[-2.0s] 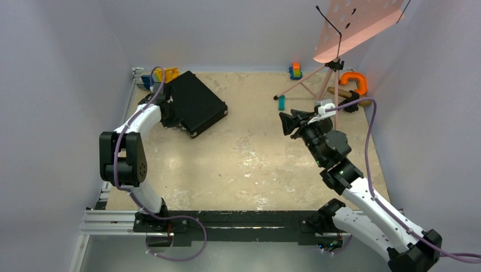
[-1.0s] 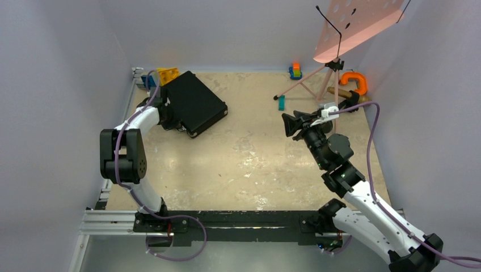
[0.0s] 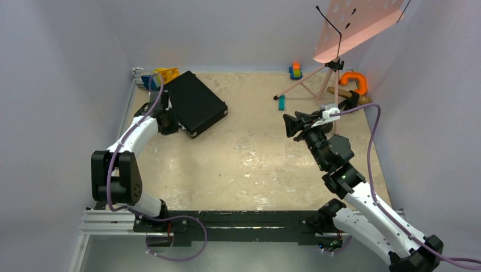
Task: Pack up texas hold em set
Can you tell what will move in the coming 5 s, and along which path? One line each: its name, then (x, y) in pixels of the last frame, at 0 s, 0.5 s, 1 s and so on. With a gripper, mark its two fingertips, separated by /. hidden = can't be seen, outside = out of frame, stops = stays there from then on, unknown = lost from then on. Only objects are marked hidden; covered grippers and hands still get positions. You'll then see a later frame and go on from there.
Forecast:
robot's left gripper: (177, 131)/(177, 131) (181, 126)/(181, 126) (181, 129)/(181, 129) (181, 130)/(181, 130) (182, 130)/(182, 130) (182, 131)/(182, 131) (182, 131)/(182, 131) (183, 136)/(183, 136) (176, 126)/(176, 126) (184, 113)/(184, 113) (185, 119)/(185, 119)

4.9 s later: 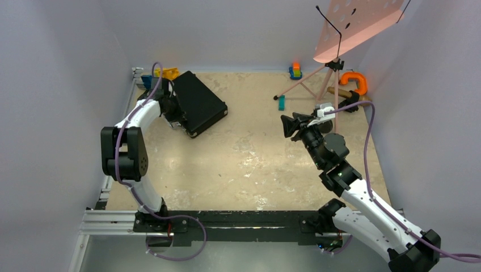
robot's left gripper: (186, 119)/(186, 119) (166, 104)/(168, 103) (155, 97)/(157, 96) (153, 99)/(154, 98) (152, 101)/(153, 101) (152, 102)/(152, 102) (151, 106)/(154, 106) (146, 109)/(156, 106) (141, 119)/(155, 115) (150, 100)/(156, 97) (170, 98)/(172, 97)

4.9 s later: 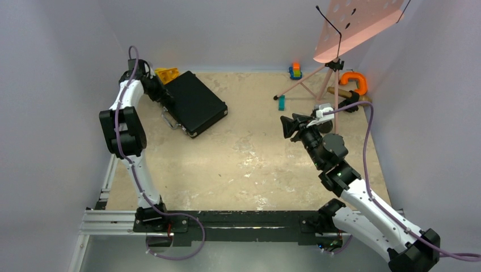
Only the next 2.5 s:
robot's left gripper: (170, 98)/(172, 97) (169, 99)/(169, 99) (170, 100)/(171, 99) (164, 90)/(166, 89) (168, 100)/(169, 99) (158, 100)/(170, 95)

